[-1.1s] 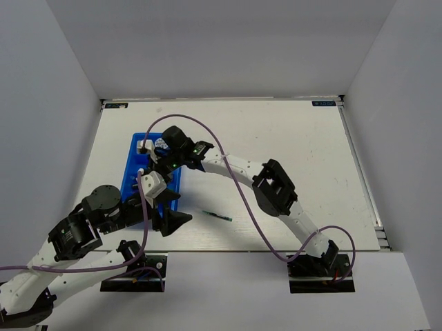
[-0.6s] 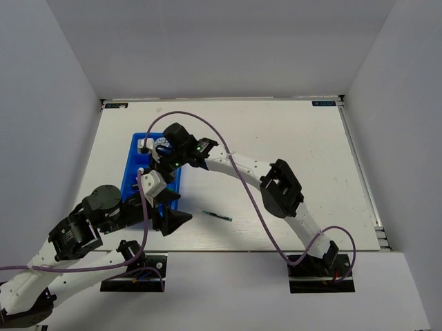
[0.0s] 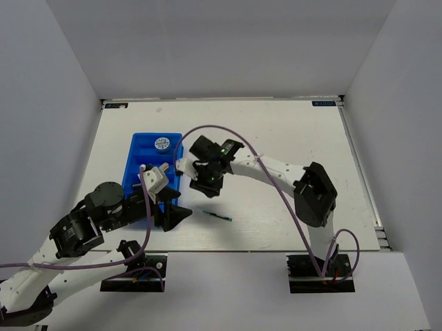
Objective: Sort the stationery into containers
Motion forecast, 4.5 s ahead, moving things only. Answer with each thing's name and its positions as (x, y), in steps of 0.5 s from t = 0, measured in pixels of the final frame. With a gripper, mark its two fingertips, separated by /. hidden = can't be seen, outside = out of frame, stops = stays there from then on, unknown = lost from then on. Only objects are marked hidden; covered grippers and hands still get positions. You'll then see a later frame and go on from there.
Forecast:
robot's left gripper: (182, 194)/(193, 210) (182, 193)/(194, 210) (181, 196)/(192, 213) (179, 197)/(191, 213) (180, 195)/(191, 212) (186, 195)/(195, 213) (181, 197)/(190, 216) (184, 199)/(193, 217) (190, 202)/(190, 202) (183, 186)/(202, 201)
robot's right gripper: (209, 196)/(210, 189) (214, 211)/(214, 203) (217, 220)/(218, 212) (219, 212)/(219, 212) (213, 197)/(213, 197) (166, 178)/(166, 178) (150, 190)/(150, 190) (153, 198)/(153, 190) (169, 160)/(169, 160) (255, 166)/(272, 152)

